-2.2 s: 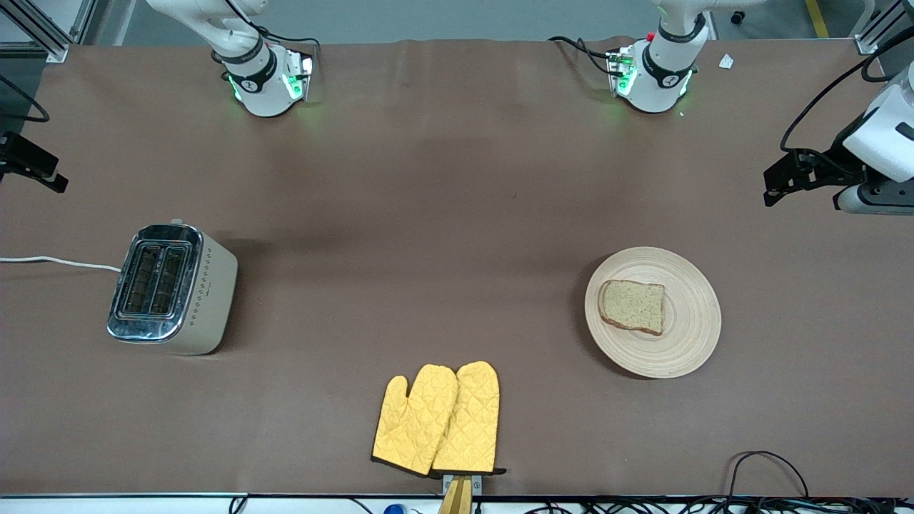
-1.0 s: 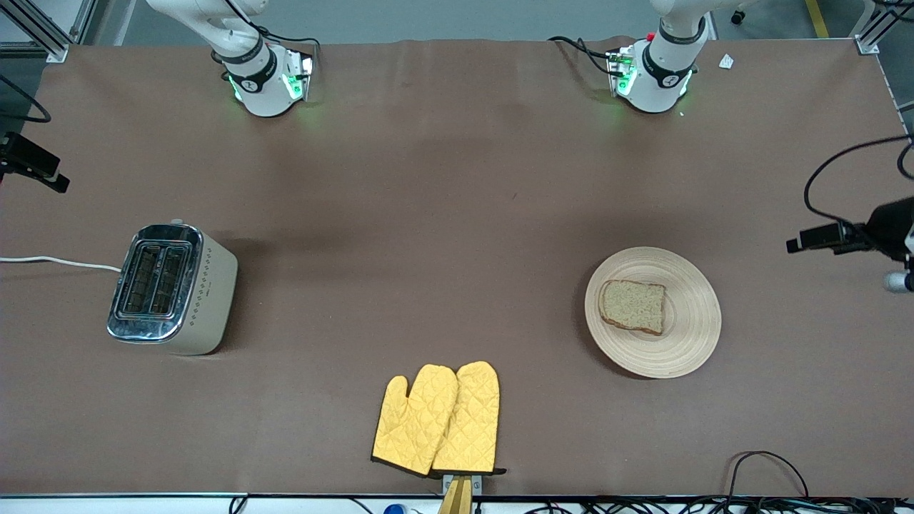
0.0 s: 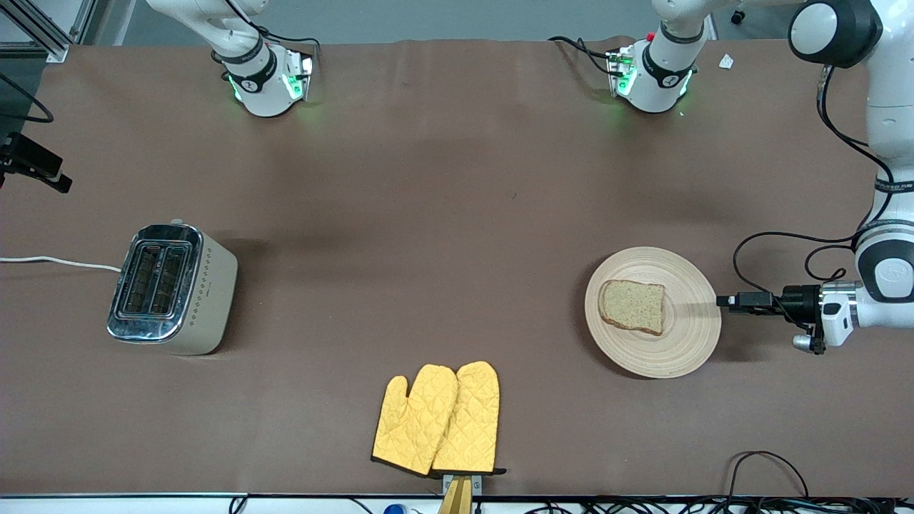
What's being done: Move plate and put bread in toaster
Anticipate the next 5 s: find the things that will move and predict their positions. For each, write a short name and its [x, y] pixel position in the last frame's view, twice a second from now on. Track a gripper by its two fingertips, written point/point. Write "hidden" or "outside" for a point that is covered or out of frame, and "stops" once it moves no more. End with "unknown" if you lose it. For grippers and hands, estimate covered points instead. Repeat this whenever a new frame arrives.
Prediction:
round wooden plate: [653, 313] [653, 313] [653, 311] [645, 309] [582, 307] [488, 313] [412, 311] [372, 300] [362, 293] stops
slice of bread: [633, 306] [633, 306] [633, 305] [626, 301] [566, 296] [473, 303] [397, 304] [357, 295] [348, 287] stops
robot's left gripper: [718, 302]/[729, 308] [705, 306]/[715, 312] [695, 308]/[699, 311] [693, 310]/[694, 312] [632, 315]/[633, 316] [541, 319]/[542, 320] [455, 313]/[457, 313] [414, 295]/[416, 295] [408, 288]/[410, 289] [404, 291]/[416, 294] [444, 329]/[465, 335]

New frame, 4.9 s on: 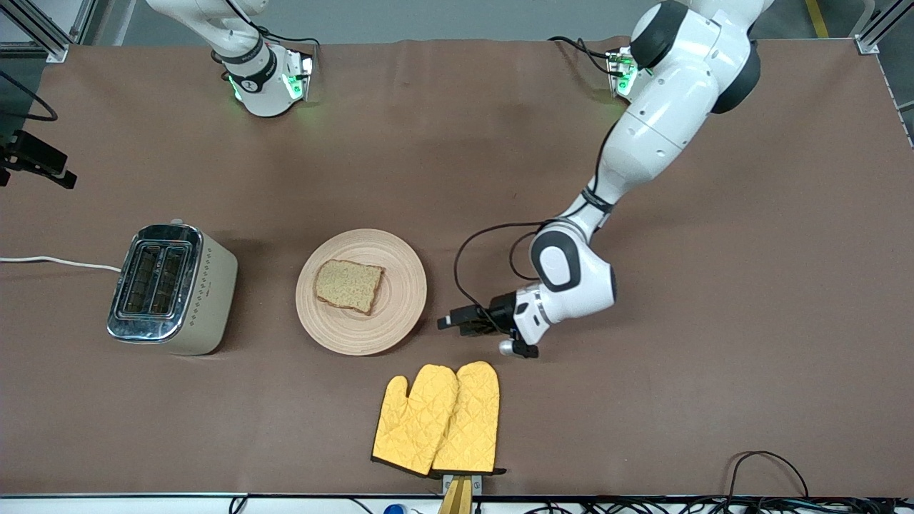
robot's left gripper: [439, 326]/[459, 332] [505, 343]/[528, 352] [600, 340]/[629, 353] [659, 308]/[702, 321] [731, 270]/[783, 279] [733, 231]/[792, 237] [723, 213]/[783, 219] [724, 214]/[784, 221] [740, 216]/[803, 221] [758, 213]/[819, 216] [772, 211]/[834, 212]
robot's right gripper: [12, 181]/[74, 183] [31, 186]/[92, 186] [161, 241]/[211, 242] [223, 274]/[266, 280] [281, 282]/[319, 288] [299, 281]/[335, 287] [311, 280]/[338, 285] [309, 280]/[334, 285] [309, 281]/[330, 285] [316, 284]/[323, 286] [319, 285]/[320, 285]

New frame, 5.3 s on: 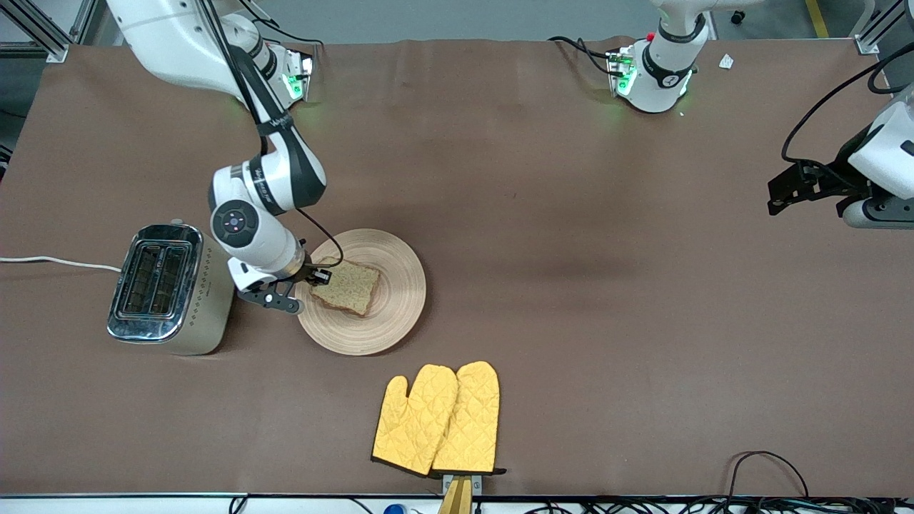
slice of bread: [346, 287] [279, 281] [212, 275] [158, 275] [138, 273] [139, 274] [146, 273] [156, 281] [157, 284] hidden [157, 284]
robot's left gripper: [773, 210]/[835, 212] [797, 208]/[861, 212] [795, 205]/[860, 210] [781, 197]/[846, 201] stops
robot's right gripper: [314, 280]/[315, 281] [271, 262]/[273, 262] [178, 249]/[180, 249] [99, 252]/[101, 252] [97, 262]/[99, 262] [107, 267]/[109, 268] [122, 271]/[124, 271] [141, 282]/[143, 283] [128, 282]/[161, 288] [135, 268]/[188, 282] [119, 223]/[177, 244]

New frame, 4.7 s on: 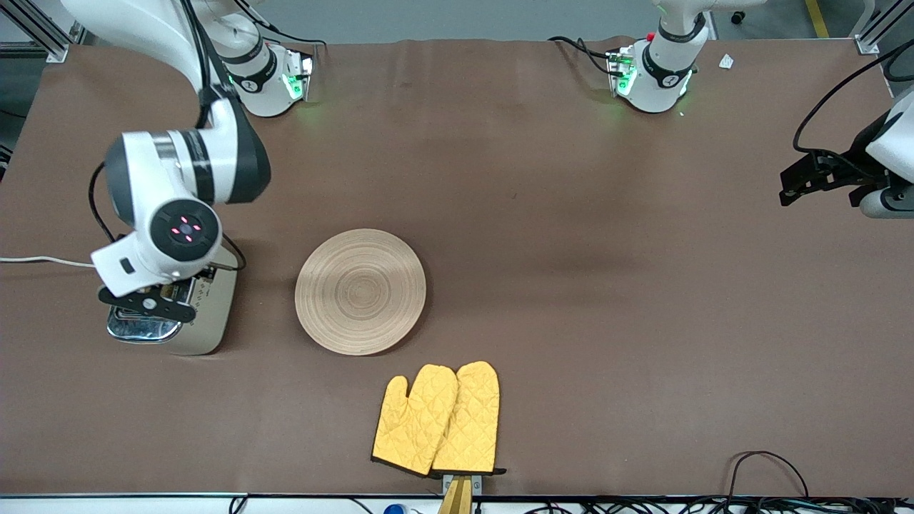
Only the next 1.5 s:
robot's right gripper: [135, 255]/[190, 272] [103, 208]/[163, 229] [62, 193]/[121, 204] [41, 188]/[98, 190]

